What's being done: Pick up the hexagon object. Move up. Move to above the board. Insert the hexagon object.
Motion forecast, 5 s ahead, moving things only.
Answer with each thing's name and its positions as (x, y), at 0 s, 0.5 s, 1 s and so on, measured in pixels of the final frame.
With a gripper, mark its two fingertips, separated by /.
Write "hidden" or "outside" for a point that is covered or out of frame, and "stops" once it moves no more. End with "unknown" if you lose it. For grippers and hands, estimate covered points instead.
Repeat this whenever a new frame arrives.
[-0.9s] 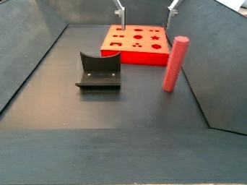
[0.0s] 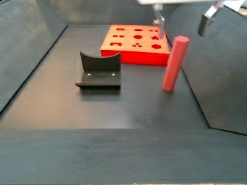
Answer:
red hexagonal peg: (176, 63) (176, 63) (175, 63) (176, 61) (177, 60) (181, 45) (185, 27) (189, 13) (191, 5) hidden hidden
gripper: (162, 37)/(197, 35) (163, 50)/(196, 47) (170, 55)/(185, 54) (170, 53)/(184, 52) (172, 53)/(186, 52) (175, 34)/(191, 33) (181, 10)/(198, 10) outside outside outside outside

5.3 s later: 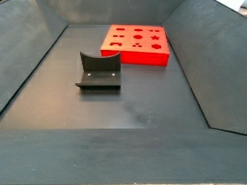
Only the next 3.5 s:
red hexagonal peg: hidden hidden hidden (149, 6) (157, 14) (159, 20) (160, 25) (161, 28)
gripper: outside outside outside outside outside (154, 10)/(166, 11) (158, 12)/(171, 13) (155, 20)/(167, 21)

